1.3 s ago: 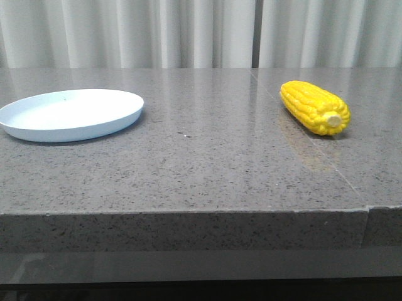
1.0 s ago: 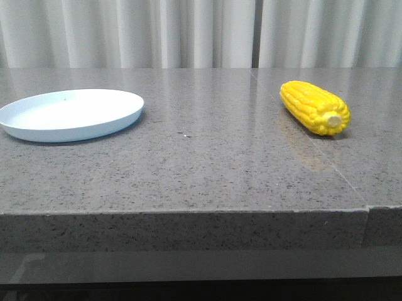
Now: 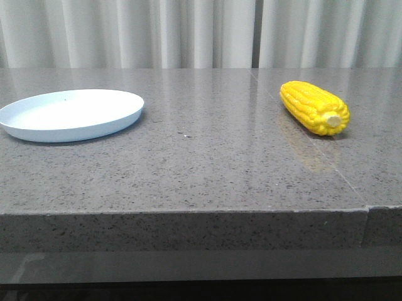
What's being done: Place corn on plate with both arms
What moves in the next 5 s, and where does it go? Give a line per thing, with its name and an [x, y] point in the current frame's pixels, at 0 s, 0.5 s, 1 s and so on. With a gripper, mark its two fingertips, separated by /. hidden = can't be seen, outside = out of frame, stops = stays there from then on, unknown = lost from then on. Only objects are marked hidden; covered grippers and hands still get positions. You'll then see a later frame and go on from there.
light blue plate: [71, 115] [71, 115] [71, 115] [71, 115] [71, 115] [71, 115] [71, 115] [71, 115] [71, 115] [84, 114] [115, 115]
robot's left gripper: outside outside outside outside outside outside outside outside outside/[34, 106] [18, 108]/[23, 108] [92, 71]/[93, 71]

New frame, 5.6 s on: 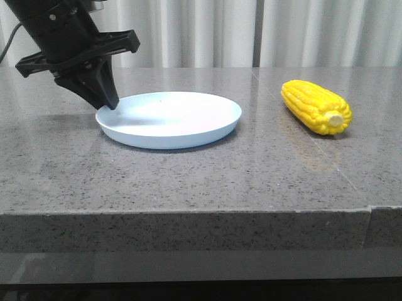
yellow corn cob: [316, 107] [316, 107] [316, 107] [316, 107] [316, 107] [316, 107] [316, 107] [316, 107] [321, 106] [306, 76] [251, 67]
robot's left gripper: [108, 100]/[114, 98] [46, 37]/[63, 36] outside outside outside outside stops
robot's right gripper: outside outside outside outside outside outside outside [304, 66]/[348, 79] [300, 102]/[327, 109] [302, 68]/[330, 77] [202, 39]/[235, 46]

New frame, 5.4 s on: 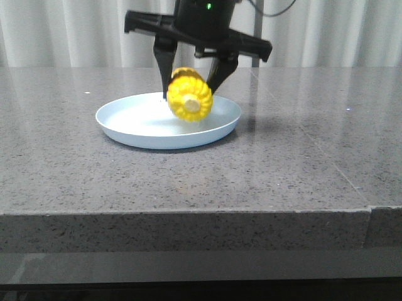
yellow corn cob: [189, 95] [186, 102] [183, 107] stops
robot's right gripper: [170, 85]/[202, 92] [163, 101]/[204, 108] [166, 31]/[193, 36] outside outside outside outside outside stops

